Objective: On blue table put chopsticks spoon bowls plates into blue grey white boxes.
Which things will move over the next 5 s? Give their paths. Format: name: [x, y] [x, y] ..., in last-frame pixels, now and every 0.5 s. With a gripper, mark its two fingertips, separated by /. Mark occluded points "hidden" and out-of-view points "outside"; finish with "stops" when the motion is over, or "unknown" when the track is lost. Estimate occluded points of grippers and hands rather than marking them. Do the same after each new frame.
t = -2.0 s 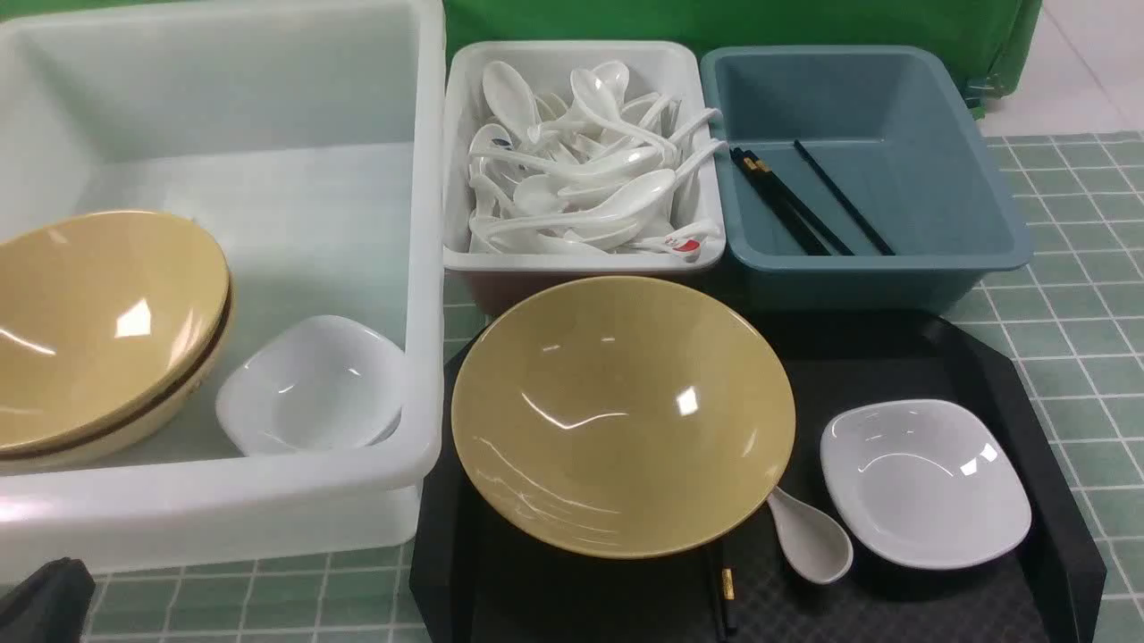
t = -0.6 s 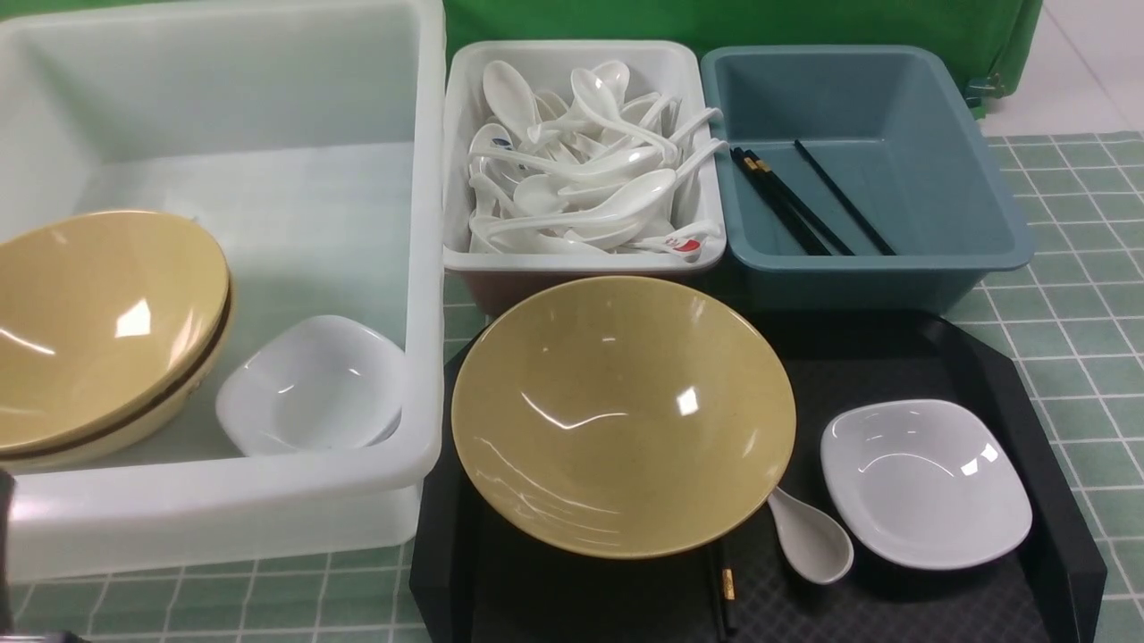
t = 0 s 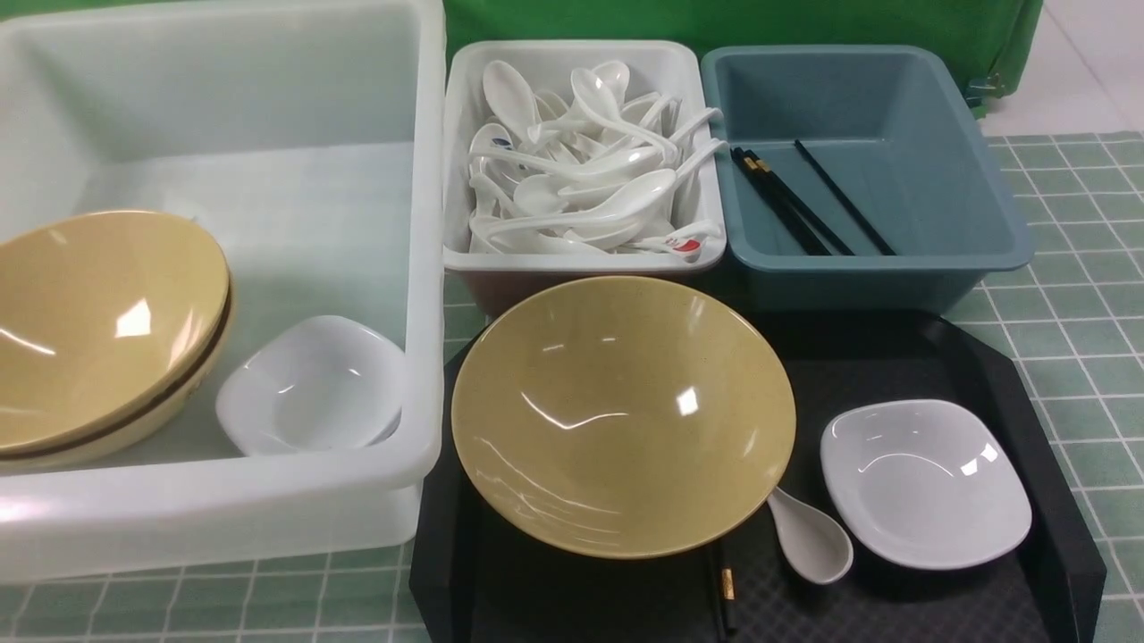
robot's left gripper: outside [72, 196]/[73, 196] [551, 336]/[551, 336] [626, 388]/[626, 388] [632, 387]/[633, 387] [640, 391]/[640, 391] [640, 392]/[641, 392] [641, 392]/[641, 392] [647, 395]/[647, 395] [652, 398]/[652, 398] [675, 394]/[675, 394]
robot's right gripper: outside outside [1078, 509]/[1084, 506] [1040, 521]/[1045, 518] [1039, 518]/[1044, 515] [1039, 518]/[1044, 515] [1039, 518]/[1045, 515] [1038, 519]/[1044, 516] stops

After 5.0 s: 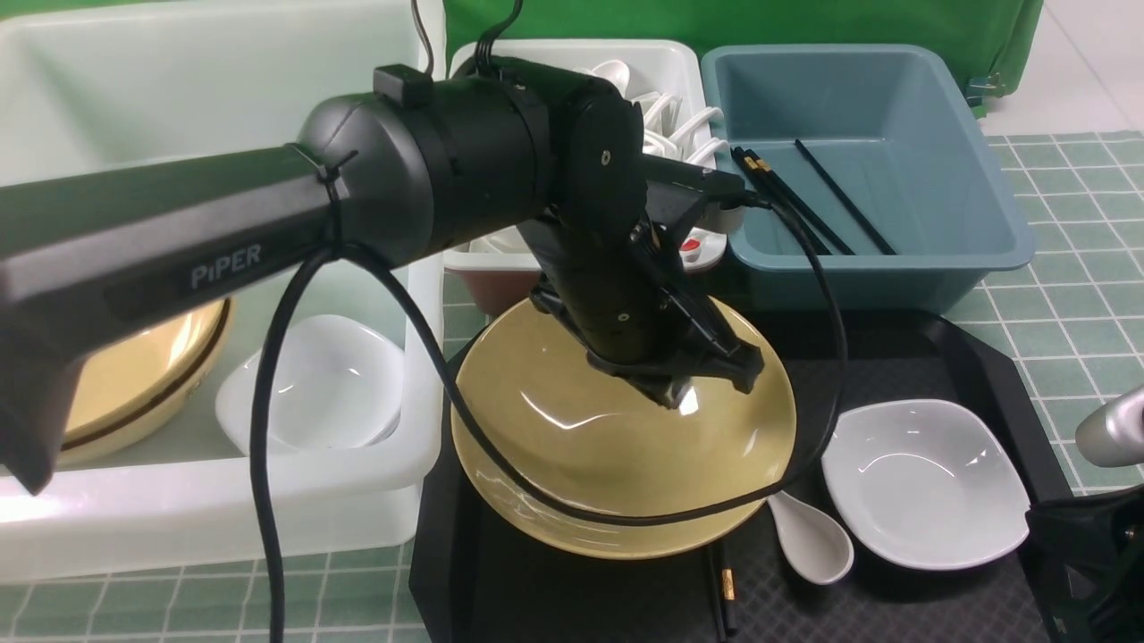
large yellow bowl: [624, 416] [672, 430] [717, 446] [717, 446] [654, 338] [204, 125] [76, 262] [65, 302] [61, 318] stops
small white dish: [924, 484] [924, 484] [924, 484] [924, 484] [924, 484] [924, 484] [924, 484] [924, 484] [901, 484] [882, 483] [809, 394]
white soup spoon: [783, 504] [797, 505] [819, 489] [817, 486] [817, 482] [817, 482] [817, 482] [817, 482] [818, 488] [819, 491] [806, 489]
black chopstick with gold band: [720, 495] [760, 495] [785, 495] [785, 495] [785, 495] [785, 495] [785, 495] [785, 495] [784, 495] [783, 495] [773, 494]
plain black chopstick: [710, 497] [751, 497] [776, 497] [776, 497] [776, 497] [776, 497] [776, 497] [776, 497] [774, 497] [772, 497] [761, 497]
robot's left gripper: [675, 394]/[675, 394] [815, 480]/[816, 480] [633, 310]/[673, 335] [590, 379]/[625, 405] [555, 228]/[556, 228] outside outside outside outside/[11, 219] [8, 481]/[8, 481] outside
robot's right gripper: [1039, 528]/[1045, 524] [1035, 532]/[1042, 528] [1034, 541]/[1040, 537] [1032, 539]/[1039, 536] [1032, 539]/[1039, 536] [1032, 539]/[1038, 536] [1029, 534]/[1036, 531] [1046, 471]/[1106, 443] [890, 484]/[952, 458] [860, 444]/[924, 418] [905, 471]/[941, 458]

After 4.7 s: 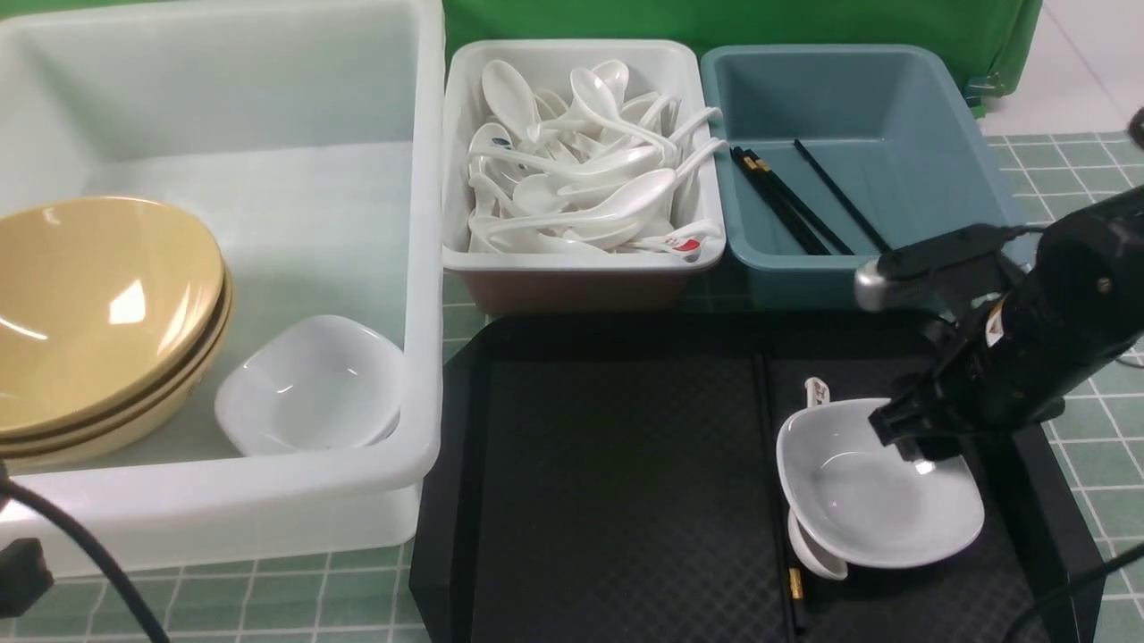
small white dish: [880, 482] [761, 335] [509, 221] [328, 305] [305, 387] stops
white soup spoon: [819, 491] [797, 487] [779, 484] [779, 484] [779, 484] [779, 485] [788, 480] [831, 432] [684, 209] [573, 143] [561, 188]
black chopstick with gold band: [783, 495] [766, 494] [753, 493] [753, 493] [753, 493] [753, 493] [763, 491] [795, 482] stops
plain black chopstick: [772, 497] [753, 497] [738, 497] [738, 497] [738, 497] [736, 497] [719, 496] [669, 495] stops
robot's right gripper: [902, 448]/[966, 426] [934, 441]/[952, 434] [577, 158]/[589, 153] [332, 311]/[343, 304] [416, 228]/[478, 176] [761, 408]/[822, 376] [750, 475]/[785, 460] [787, 435]/[798, 430] [620, 133]/[631, 128] [545, 151]/[575, 134] [716, 151]/[769, 118]

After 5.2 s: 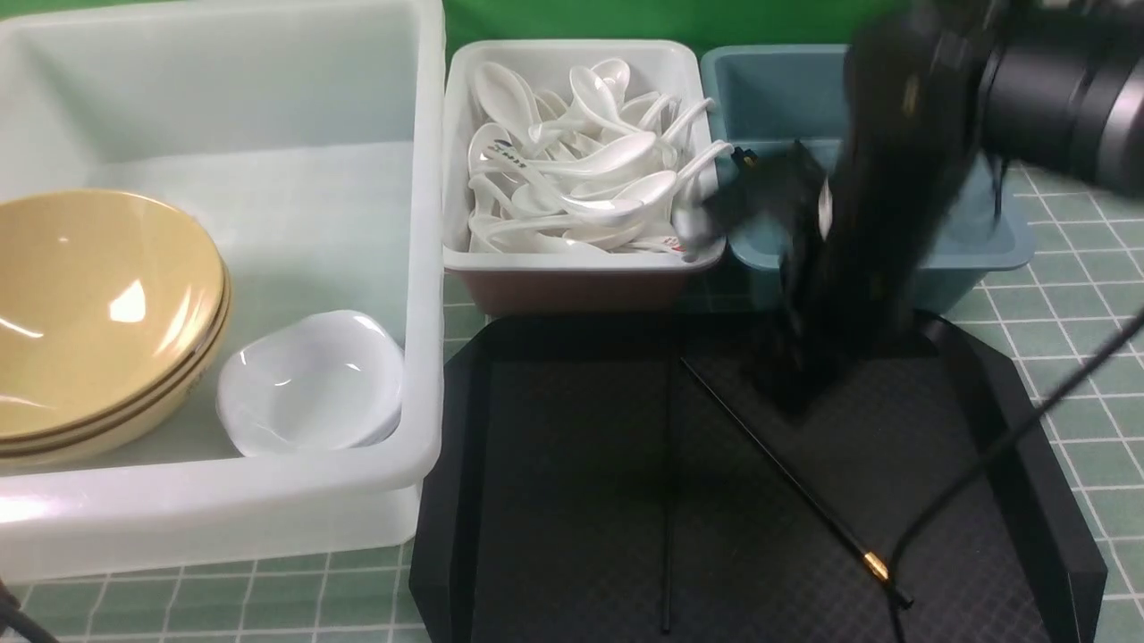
black chopstick with gold band: [795, 482] [797, 479] [899, 280] [840, 231] [810, 201] [824, 199] stops
plain black chopstick: [669, 495] [667, 495] [645, 495] [645, 495] [645, 495] [645, 495] [645, 495] [645, 495] [645, 495] [647, 478] [656, 395]
robot's right gripper: [784, 402]/[828, 368] [808, 508]/[819, 499] [883, 273]/[893, 265] [816, 120]/[826, 116] [839, 144]/[903, 118] [790, 140]/[865, 116] [733, 201]/[805, 171] [733, 201]/[804, 171] [634, 394]/[698, 352] [628, 496]/[674, 465] [637, 445]/[644, 439]

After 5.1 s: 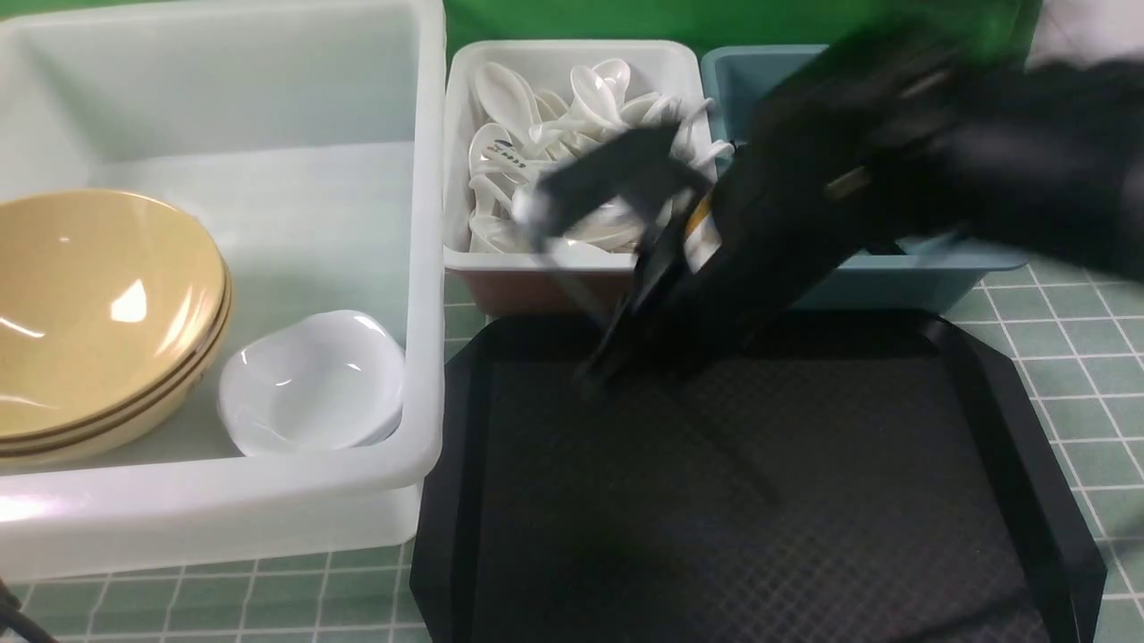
plain black chopstick: [658, 379] hidden [899, 150] [848, 181] [817, 200] stops
robot's left gripper: outside outside outside outside outside outside outside outside outside outside [84, 581]/[85, 581]
robot's right gripper: [641, 353]/[649, 347] outside [885, 131]/[893, 128] [836, 145]/[889, 122] outside outside [1137, 548]/[1142, 546] outside outside stops

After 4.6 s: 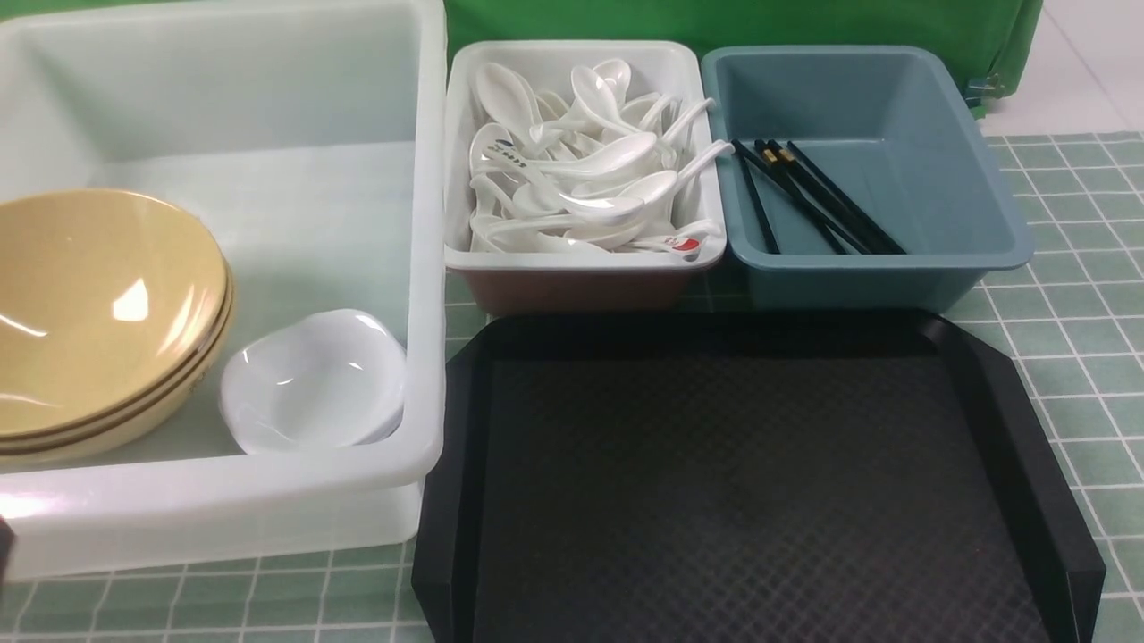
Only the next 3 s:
robot's left gripper: outside [87, 581]/[88, 581] stops

